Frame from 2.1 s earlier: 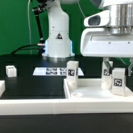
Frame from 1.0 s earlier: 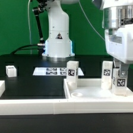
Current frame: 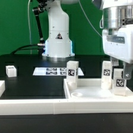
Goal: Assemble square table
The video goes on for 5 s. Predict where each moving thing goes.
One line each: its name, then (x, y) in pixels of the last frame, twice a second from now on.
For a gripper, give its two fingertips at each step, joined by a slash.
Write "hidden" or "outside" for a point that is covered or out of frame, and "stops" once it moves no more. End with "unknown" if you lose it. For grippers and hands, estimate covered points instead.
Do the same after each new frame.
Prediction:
gripper: (117, 72)/(127, 77) (114, 73)/outside (111, 74)/outside (110, 74)/outside (111, 75)/(130, 75) (115, 75)/(126, 75) (115, 75)/(125, 76) (116, 75)/(123, 77) (119, 75)/(122, 77) (117, 73)/(125, 78) (113, 73)/(132, 77)

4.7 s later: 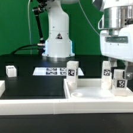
white table leg: (120, 83) (120, 83) (120, 83) (120, 83) (116, 83) (116, 83) (117, 83) stops
gripper: (115, 73)/(127, 78) (111, 74)/(132, 77) (106, 76)/(131, 78) (105, 77)/(131, 77) (111, 77)/(123, 77) (111, 77)/(123, 77) (114, 77)/(122, 79) (116, 77)/(120, 79) (117, 77)/(121, 79) (112, 74)/(130, 78) (109, 74)/outside

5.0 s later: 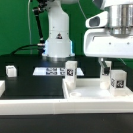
gripper: (109, 74)/outside (107, 75)/outside (106, 76)/(130, 76) (112, 76)/(124, 76) (112, 76)/(123, 77) (113, 75)/(121, 77) (115, 75)/(118, 77) (114, 75)/(119, 77) (110, 74)/(129, 77) (108, 75)/(132, 77) (107, 76)/outside

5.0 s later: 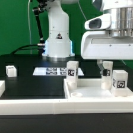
white table leg: (119, 84) (119, 84) (117, 84) (113, 83) (109, 83) stops
white square tabletop: (94, 91) (94, 91) (92, 91) (90, 90) (89, 89) stops
gripper: (107, 76)/outside (107, 76)/(128, 76) (112, 76)/(123, 76) (105, 75)/(116, 77) (103, 68)/(119, 69) (91, 58)/(115, 60) (90, 59)/(114, 60) (73, 55)/(96, 55) (60, 55)/(80, 53) (56, 56)/(74, 53) (24, 60)/(42, 58)

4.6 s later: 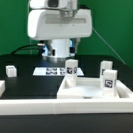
gripper: (49, 55)/(67, 53) (24, 60)/(42, 58) (19, 61)/(38, 59) (11, 65)/(29, 63) (13, 68)/(31, 66) (15, 70)/(32, 68) (8, 70)/(25, 68) (6, 73)/(23, 69) (1, 73)/(18, 69) (0, 75)/(17, 72) (4, 74)/(14, 73)

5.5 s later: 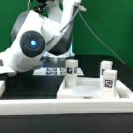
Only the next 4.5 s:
white table leg: (12, 71) (14, 65) (15, 59) (14, 56) (17, 58) (16, 59) (26, 61) (42, 63) (51, 62) (48, 62)
gripper: (7, 73)/(14, 72) (11, 58)/(19, 57) (11, 60)/(19, 59) (7, 57)/(16, 56) (12, 57)/(21, 56) (11, 57)/(21, 57) (27, 57)/(37, 57) (36, 60)/(46, 60) (45, 59)/(55, 59) (41, 57)/(52, 57)

